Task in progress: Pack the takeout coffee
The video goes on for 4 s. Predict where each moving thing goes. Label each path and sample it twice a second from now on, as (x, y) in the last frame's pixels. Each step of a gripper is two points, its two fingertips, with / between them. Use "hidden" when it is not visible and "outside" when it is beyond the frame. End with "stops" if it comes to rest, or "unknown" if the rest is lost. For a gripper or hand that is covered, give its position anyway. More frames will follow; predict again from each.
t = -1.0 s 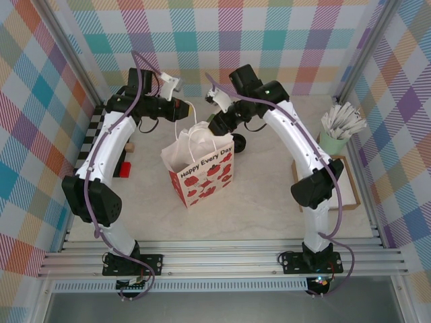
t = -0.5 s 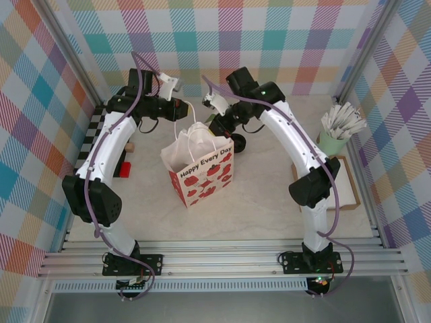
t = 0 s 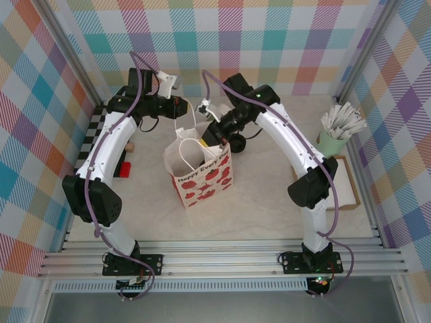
red and white paper bag: (199, 165) (198, 165) (194, 157) (191, 150) (195, 146) stops
robot's left gripper: (188, 107)/(188, 107) (190, 107)/(190, 107) (188, 107)/(188, 107) (173, 102)/(174, 102) (165, 113)/(165, 113) (163, 113)/(172, 108) (103, 125)/(131, 116) (108, 175)/(131, 165) (131, 160)/(152, 155)
robot's right gripper: (201, 145)/(201, 144) (198, 147)/(198, 146) (198, 154)/(200, 151) (198, 130)/(214, 115) (215, 107)/(240, 103) (231, 111)/(257, 113) (290, 138)/(315, 146) (284, 169)/(307, 171) (280, 155)/(302, 154)

